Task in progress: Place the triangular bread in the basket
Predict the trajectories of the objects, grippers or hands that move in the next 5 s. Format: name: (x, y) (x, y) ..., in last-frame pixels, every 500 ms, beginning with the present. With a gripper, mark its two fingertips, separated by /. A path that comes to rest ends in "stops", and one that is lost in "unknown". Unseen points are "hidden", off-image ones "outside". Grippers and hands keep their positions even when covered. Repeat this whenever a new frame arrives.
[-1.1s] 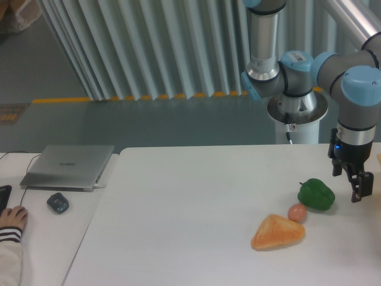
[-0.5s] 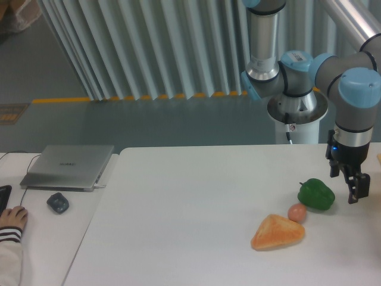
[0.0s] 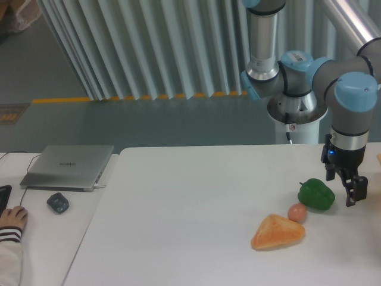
triangular bread: (277, 233) (277, 233) (277, 233) (277, 233) (277, 233) (277, 233) (279, 234) (281, 235) (295, 222) (328, 204) (360, 190)
gripper: (351, 204)/(331, 180) (350, 207)/(330, 185) (329, 214)/(302, 196) (288, 223)/(264, 205) (288, 229)/(266, 212) (285, 235)/(265, 217) (288, 238)/(268, 220) (283, 230)/(278, 226) (293, 220)/(289, 217) (329, 196)/(326, 192) (372, 187)/(368, 183)

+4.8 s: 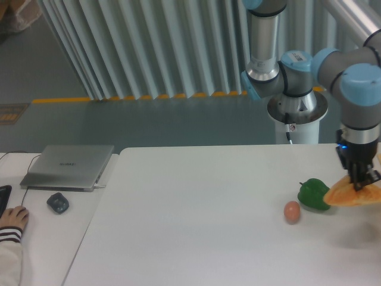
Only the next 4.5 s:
triangular bread: (352, 192) (376, 187) hidden hidden hidden hidden hidden hidden hidden hidden
gripper: (357, 189)/(353, 185) outside outside outside outside outside outside outside (368, 189)/(353, 163) (331, 192)/(321, 166)

